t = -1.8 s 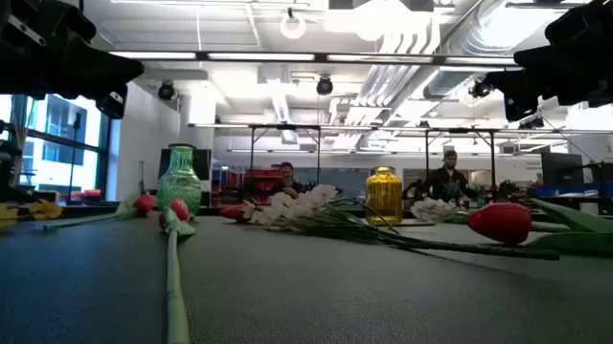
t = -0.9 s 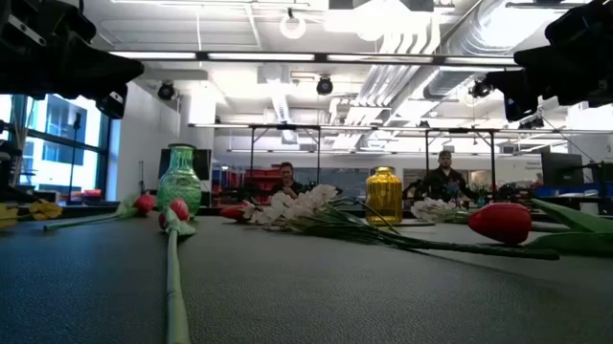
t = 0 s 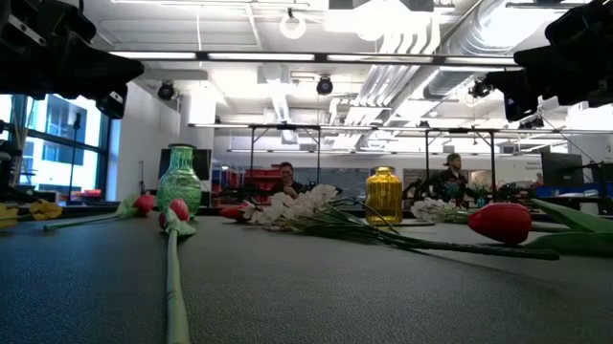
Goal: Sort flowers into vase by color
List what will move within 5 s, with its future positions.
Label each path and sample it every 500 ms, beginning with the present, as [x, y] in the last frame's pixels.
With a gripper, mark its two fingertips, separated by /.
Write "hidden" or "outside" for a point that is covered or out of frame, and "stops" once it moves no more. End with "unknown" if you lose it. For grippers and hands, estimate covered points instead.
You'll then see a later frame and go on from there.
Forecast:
red tulip: [556, 230] [556, 230] [556, 230] [556, 230] [556, 230] [556, 230] [556, 230] [532, 197] [492, 143] [446, 100] [398, 60]
left gripper: [143, 70]/[142, 65] [143, 70]/[142, 65] [143, 70]/[142, 65] [143, 70]/[142, 65] [143, 70]/[142, 65] [146, 61]/[145, 55] [146, 55]/[145, 50] [147, 51]/[145, 45] [147, 48]/[145, 43] [147, 42]/[145, 37] [147, 36]/[145, 30]
right gripper: [486, 76]/[514, 57] [486, 76]/[514, 57] [486, 76]/[514, 57] [481, 75]/[505, 45] [477, 73]/[495, 33] [528, 117]/[512, 94] outside outside [546, 161]/[533, 153] [483, 109]/[476, 102] [405, 44]/[405, 39]

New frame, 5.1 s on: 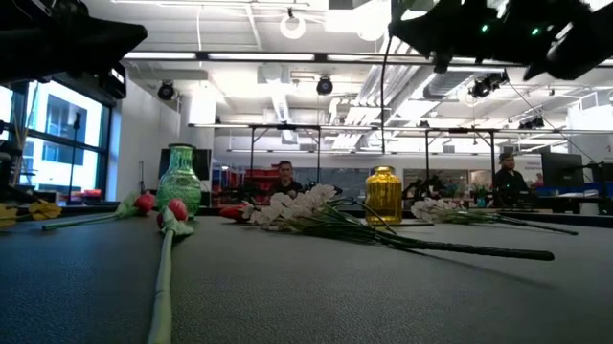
red tulip: [389, 53] [389, 68] [390, 84] [390, 101] [385, 122] [374, 137] stops
left gripper: [147, 34]/[145, 29] [147, 34]/[145, 29] [147, 34]/[145, 29] [148, 36]/[146, 30] [148, 36]/[147, 31] [147, 36]/[146, 31] [144, 12]/[142, 7] [190, 47]/[189, 40] [247, 72]/[248, 64] [185, 92]/[181, 85] outside
right gripper: [390, 31]/[391, 26] [387, 55]/[389, 50] [385, 79]/[387, 75] [384, 96]/[386, 92] [387, 114]/[381, 107] [404, 114]/[392, 109] [417, 134]/[418, 123] [410, 150]/[413, 140] [403, 159]/[402, 150] [392, 165]/[389, 158] [384, 166]/[381, 160]

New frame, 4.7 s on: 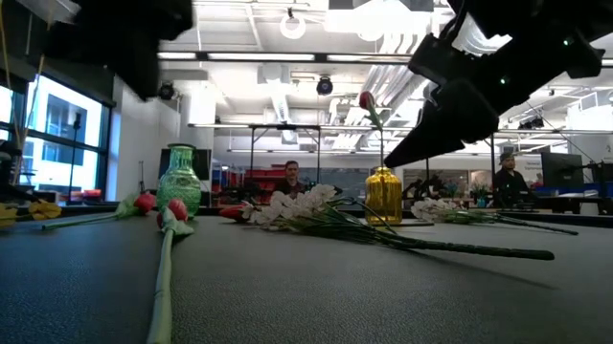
yellow flower bunch: [19, 212] [19, 212] [17, 209] [13, 201] [68, 138] [155, 54] [202, 29] [212, 18] [180, 59] [176, 73] [174, 107]
red tulip: [115, 212] [115, 212] [115, 212] [115, 212] [127, 211] [135, 210] stops
left gripper: [148, 99]/[142, 94] outside outside outside outside [115, 69]/[117, 56] [195, 61]/[194, 52] [207, 51]/[205, 42] [186, 90]/[183, 80] [186, 104]/[183, 97] [179, 100]/[175, 51]
right gripper: [387, 167]/[384, 161] [382, 165]/[379, 159] [379, 163]/[376, 157] [379, 163]/[376, 157] [399, 151]/[395, 144] [419, 122]/[416, 116] [417, 109]/[416, 99] [399, 79]/[404, 60] [395, 77]/[397, 55] [388, 84]/[388, 64] [389, 85]/[389, 64]

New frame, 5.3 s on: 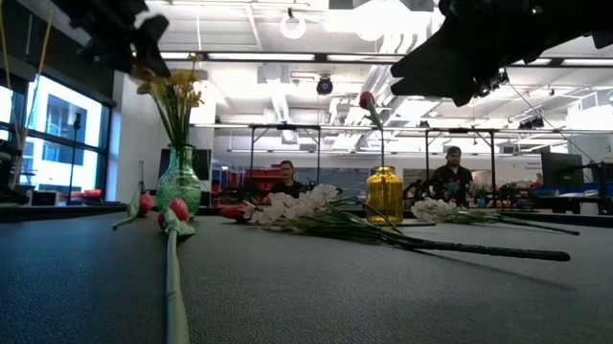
red tulip: [306, 218] [306, 218] [306, 218] [306, 218] [306, 218] [306, 218] [362, 215] [392, 220] [422, 225] [441, 225] [417, 203]
left gripper: [170, 75]/[168, 21] [168, 25]/[181, 19] [242, 35]/[253, 29] [256, 109]/[268, 100] [224, 140]/[243, 96] [217, 148]/[237, 93] [213, 151]/[230, 100] [214, 153]/[230, 101] [216, 154]/[230, 101] stops
right gripper: [391, 90]/[391, 70] [393, 94]/[393, 75] [427, 122]/[426, 105] [421, 153]/[414, 137] [388, 182]/[384, 175] [365, 224]/[359, 218] [417, 214]/[411, 210] [419, 217]/[413, 213] [422, 219]/[414, 216] [422, 219]/[414, 215] [412, 204]/[405, 199]

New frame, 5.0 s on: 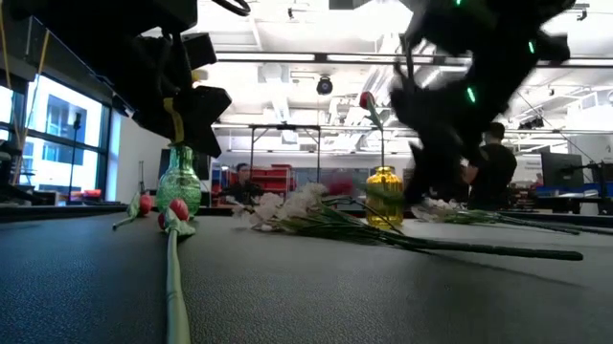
red tulip: [417, 203] [398, 149] [379, 95] [367, 51] [372, 54] [370, 69] [369, 84] [370, 98] [370, 108] [370, 117] [371, 124]
left gripper: [219, 156]/[231, 100] [228, 151]/[237, 92] [236, 146]/[242, 84] [242, 142]/[247, 77] stops
right gripper: [412, 204]/[405, 199] [393, 145]/[389, 140] [375, 86]/[374, 81] [364, 36]/[365, 31] [368, 39]/[369, 34] [363, 56]/[364, 52] [361, 70]/[363, 64] [362, 81]/[364, 75] [362, 93]/[364, 87] [363, 106]/[364, 99] [363, 118]/[364, 108]

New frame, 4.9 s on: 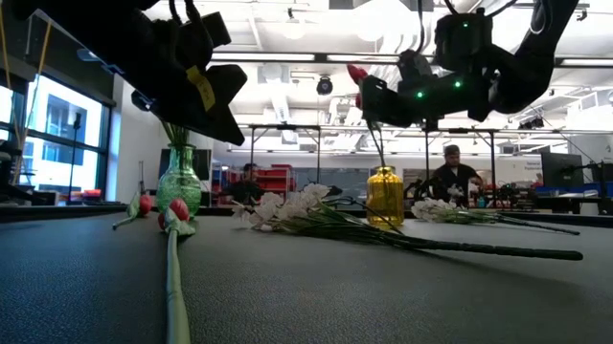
red tulip: [370, 124] [375, 121] [365, 119] [357, 119] stops
white flower bunch: [469, 216] [469, 216] [469, 216] [469, 216] [469, 216] [468, 216] [467, 216] [470, 214] [460, 141] [449, 55] [428, 29]
left gripper: [242, 142]/[246, 76] [242, 142]/[246, 76] [242, 142]/[246, 76] [243, 142]/[247, 75] [246, 142]/[251, 73] [252, 140]/[256, 71] [256, 140]/[260, 69] [256, 140]/[259, 69] [267, 136]/[262, 66] [299, 65]/[300, 29] [328, 13]/[331, 3]
right gripper: [363, 117]/[364, 109] [362, 122]/[364, 103] [362, 118]/[366, 91] [379, 106]/[382, 73] [412, 132]/[420, 103] [450, 185]/[466, 166] [480, 227]/[501, 217] [487, 224]/[492, 218] [474, 151]/[478, 147] [443, 54]/[445, 47] [414, 10]/[417, 5]

